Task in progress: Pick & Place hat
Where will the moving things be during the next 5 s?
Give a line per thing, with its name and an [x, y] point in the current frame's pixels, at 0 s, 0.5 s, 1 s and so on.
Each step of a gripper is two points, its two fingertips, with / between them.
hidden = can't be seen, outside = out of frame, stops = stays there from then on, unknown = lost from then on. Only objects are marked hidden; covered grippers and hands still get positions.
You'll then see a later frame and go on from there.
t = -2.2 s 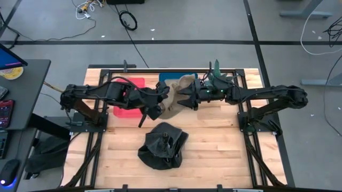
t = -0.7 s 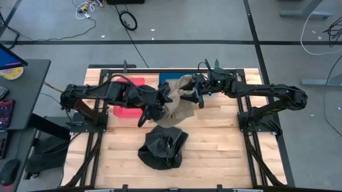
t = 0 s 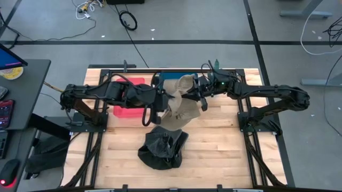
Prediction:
beige cap: [177, 110] [184, 102] [208, 99] [213, 97] [218, 96] [223, 94] [226, 92] [226, 92] [219, 91] [207, 88] [194, 86]
robot's left gripper: [174, 97]/[174, 102] [170, 87]/[175, 97] [164, 89]/[171, 93] [180, 102]/[187, 100] [189, 100]/[196, 95] [192, 96]/[197, 90] [203, 99]/[207, 94] [207, 94]/[208, 93] [207, 89]/[207, 89] [187, 82]/[188, 82] [171, 84]/[171, 84]
robot's right gripper: [181, 96]/[181, 96] [193, 90]/[193, 90] [211, 84]/[211, 84] [216, 82]/[216, 82] [227, 78]/[227, 78] [234, 74]/[234, 74] [231, 72]/[231, 72] [228, 73]/[228, 73] [226, 78]/[225, 74] [229, 90]/[223, 82] [224, 86]/[220, 82]

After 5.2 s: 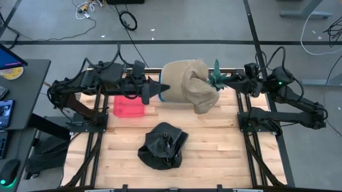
beige cap: [190, 85] [190, 82] [191, 82] [195, 86] [199, 91] [199, 92] [193, 86] [186, 85] [180, 84] [174, 83] [173, 85]
robot's left gripper: [169, 85]/[169, 86] [169, 84]/[169, 84] [168, 83]/[169, 83] [167, 83]/[168, 83] [167, 83]/[167, 84] [158, 84]/[163, 90] [154, 84]/[159, 90] [154, 84]/[158, 90] [154, 89]/[157, 96] stops
robot's right gripper: [226, 83]/[220, 80] [221, 82]/[207, 80] [224, 78]/[205, 77] [215, 81]/[206, 80] [211, 85]/[211, 85] [216, 79]/[216, 79] [194, 76]/[194, 76] [177, 66]/[177, 66] [169, 65]/[169, 65] [168, 67]/[168, 67] [169, 70]/[169, 70]

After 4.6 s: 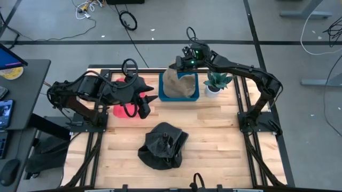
robot's right gripper: [169, 67]/[169, 67] [170, 71]/[170, 71] [169, 74]/[169, 74] [171, 77]/[171, 77] [179, 77]/[179, 77] [185, 82]/[185, 82] [188, 84]/[188, 84] [184, 84]/[188, 84] [183, 78]/[190, 76] [189, 72]/[194, 69] [190, 100]/[190, 100]

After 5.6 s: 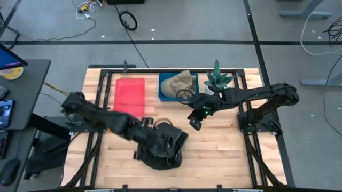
dark grey cap: [163, 140] [163, 140] [163, 140] [161, 140] [156, 135] [145, 111] [134, 86] [131, 86] [125, 91] [122, 95] [124, 97]
robot's left gripper: [153, 138]/[152, 146] [158, 151]/[154, 160] [161, 146]/[156, 156] [157, 144]/[155, 150] [147, 142]/[147, 142] [146, 120]/[146, 121] [136, 78]/[136, 78] [132, 76]/[133, 76] [126, 85]/[126, 85] [121, 87]/[121, 87] [126, 89]/[126, 89]
robot's right gripper: [188, 119]/[188, 118] [187, 119]/[187, 118] [187, 119]/[187, 118] [187, 121]/[187, 120] [186, 121]/[186, 120] [184, 119]/[184, 119] [184, 119]/[184, 119] [183, 119]/[183, 118] [182, 119]/[182, 118] [179, 118]/[179, 117] [178, 116]/[178, 115]

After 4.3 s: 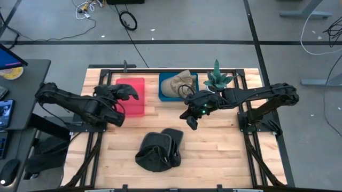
dark grey cap: [121, 93] [123, 98] [126, 95] [127, 95] [128, 97] [130, 98] [133, 101] [133, 101] [135, 103] stops
robot's left gripper: [122, 86]/[122, 86] [125, 90]/[125, 90] [131, 88]/[131, 88] [130, 88]/[130, 88] [131, 93]/[131, 93] [135, 100]/[135, 100] [136, 105]/[136, 105] [136, 105]/[137, 105] [137, 104]/[142, 104] [135, 110]/[142, 108] [128, 117]/[136, 115]

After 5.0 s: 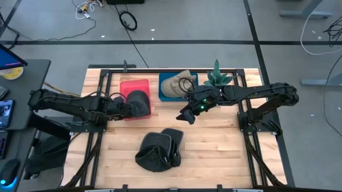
black cap: [154, 153] [154, 153] [154, 153] [154, 153] [154, 153] [154, 153] [155, 150] [151, 133] [159, 120] [164, 113] [166, 109]
robot's left gripper: [128, 117]/[136, 115] [132, 110]/[138, 112] [143, 133]/[144, 141] [132, 150]/[137, 157] [135, 155]/[143, 163] [136, 160]/[140, 164] [138, 162]/[138, 162] [147, 139]/[147, 139] [151, 123]/[151, 123] [153, 112]/[153, 112] [153, 108]/[153, 108]
robot's right gripper: [176, 119]/[180, 113] [185, 123]/[190, 117] [186, 122]/[190, 115] [184, 121]/[189, 114] [185, 122]/[189, 115] [185, 123]/[189, 115] [184, 122]/[187, 115] [183, 121]/[186, 113] [179, 124]/[176, 113] [177, 122]/[174, 110] [175, 122]/[173, 111]

